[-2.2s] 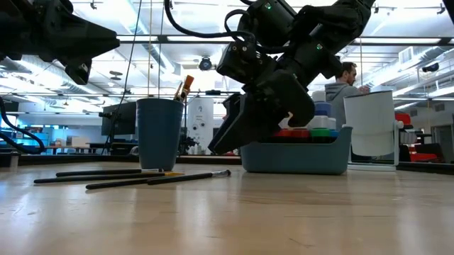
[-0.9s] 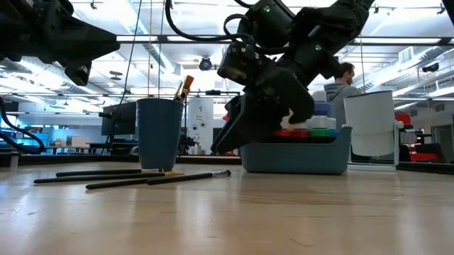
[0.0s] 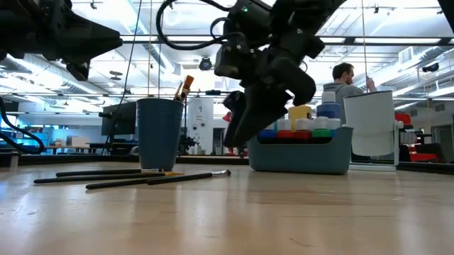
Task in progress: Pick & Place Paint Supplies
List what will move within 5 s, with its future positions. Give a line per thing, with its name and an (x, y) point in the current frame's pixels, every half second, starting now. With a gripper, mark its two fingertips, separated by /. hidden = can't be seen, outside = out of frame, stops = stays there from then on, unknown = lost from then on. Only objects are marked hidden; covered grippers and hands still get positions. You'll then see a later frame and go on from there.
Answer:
black paintbrush with dark bristles: (189, 177) (189, 177) (189, 177) (187, 176) (141, 79) (120, 45) (116, 54) (117, 56) (123, 48) (129, 41) (139, 40)
black paintbrush with orange bristles: (135, 181) (135, 181) (132, 180) (113, 173) (110, 172) stops
thin black paintbrush: (104, 177) (104, 177) (102, 176) (92, 171) stops
robot's left gripper: (121, 39)/(119, 33) (122, 38)/(120, 32) (122, 39)/(120, 33) (122, 39)/(120, 33) (126, 41)/(122, 28) (130, 45)/(119, 22) (137, 54)/(129, 34) (141, 57)/(136, 40) (139, 54)/(139, 52) (145, 47)/(145, 45) (148, 28)/(148, 27)
robot's right gripper: (236, 144)/(227, 145) (231, 177)/(221, 173) (236, 177)/(231, 176) (243, 169)/(243, 169) (193, 70)/(193, 70) (149, 19)/(149, 19) (152, 30)/(152, 30) (156, 34)/(156, 34) (158, 36)/(157, 32) (181, 36)/(182, 29) (199, 39)/(200, 34)

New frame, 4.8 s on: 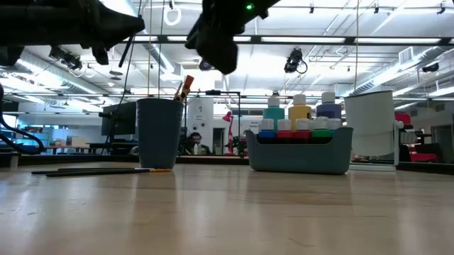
black paintbrush with dark bristles: (133, 36) (148, 47) (170, 69) (174, 95) (171, 104) (168, 112) (165, 119) stops
robot's left gripper: (144, 24)/(144, 22) (157, 37)/(157, 35) (179, 60)/(179, 60) (181, 88)/(182, 87) (181, 89)/(182, 88) (181, 83)/(183, 82) (178, 52)/(179, 50) (174, 20)/(172, 11) (173, 13)/(169, 4) (183, 3)/outside (153, 11)/outside
robot's right gripper: (187, 43)/(188, 37) (211, 27)/(211, 28) (200, 35)/(200, 40) (199, 34)/(199, 39) (199, 33)/(199, 38) (198, 32)/(199, 37) (197, 28)/(199, 36) (197, 17)/(198, 30) (194, 9)/(196, 22) stops

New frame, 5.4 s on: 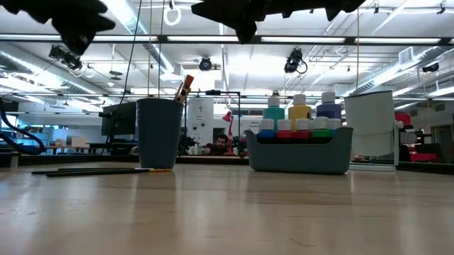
robot's left gripper: (115, 23)/(107, 8) (94, 52)/(86, 37) (90, 101)/(88, 93) (91, 154)/(93, 155) (97, 151)/(98, 155) (103, 136)/(101, 134) (98, 150)/(96, 148) (101, 146)/(98, 144) (101, 146)/(99, 143) (104, 143)/(102, 140) (103, 144)/(102, 141)

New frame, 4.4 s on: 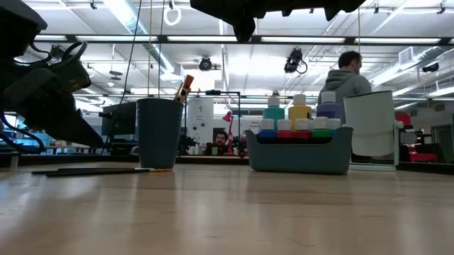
robot's left gripper: (103, 143)/(102, 140) (104, 143)/(103, 139) (99, 159)/(98, 157) (96, 172)/(95, 172) (96, 174)/(95, 174) (98, 169)/(98, 169) (110, 150)/(110, 150) (131, 92)/(131, 92) outside (152, 24)/(151, 21) (112, 136)/(112, 135)
robot's right gripper: outside/(192, 4) outside/(192, 4) outside/(192, 6) outside/(192, 6) outside/(192, 6) outside/(192, 6) outside/(192, 6) outside/(192, 6) outside/(193, 3) (209, 27)/(207, 40) (208, 21)/(206, 36)

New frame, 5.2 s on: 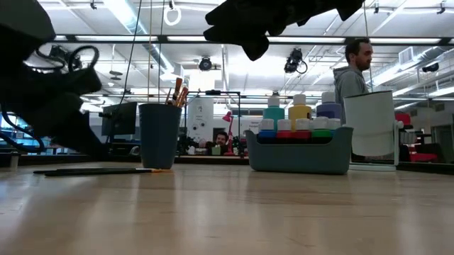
black paintbrush with orange bristles: (109, 172) (119, 176) (129, 180) hidden hidden hidden hidden hidden hidden hidden hidden
thin black paintbrush: (94, 171) (79, 176) (65, 180) hidden hidden hidden hidden hidden hidden hidden hidden
robot's left gripper: (107, 156)/(110, 157) (105, 171)/(108, 173) (106, 173)/(106, 173) (111, 170)/(112, 170) (117, 167)/(120, 168) (117, 169)/(121, 171) (119, 169)/(124, 171) (119, 169)/(124, 171) (121, 168)/(125, 170) (131, 162)/(135, 163) (174, 89)/(176, 80)
robot's right gripper: (208, 21)/(206, 36) (208, 21)/(206, 36) (208, 21)/(206, 36) (208, 21)/(206, 36) (331, 117)/(309, 126) outside outside outside outside outside outside

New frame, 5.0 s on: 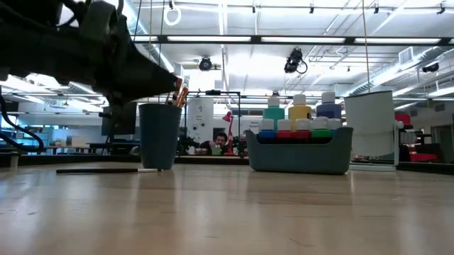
black paintbrush with orange bristles: hidden (428, 179) (307, 127) (215, 92) (239, 125) (264, 158) (285, 178) (298, 177) (305, 176) (314, 176) (324, 176)
robot's left gripper: (174, 89)/(176, 80) (183, 74)/(184, 62) (198, 86)/(199, 66) (212, 98)/(217, 78) (214, 106)/(219, 87) (218, 101)/(219, 100) (221, 82)/(221, 79) (200, 32)/(200, 29) (182, 54)/(182, 52) (163, 74)/(164, 73) (126, 128)/(126, 127)
robot's right gripper: outside (435, 178)/(435, 178) (292, 121)/(292, 120) (234, 94)/(234, 94) (225, 91)/(225, 91) (222, 89)/(222, 88) (234, 130)/(238, 130) (253, 167)/(258, 165) (251, 147)/(254, 146) (259, 129)/(259, 131) (244, 115)/(245, 118)

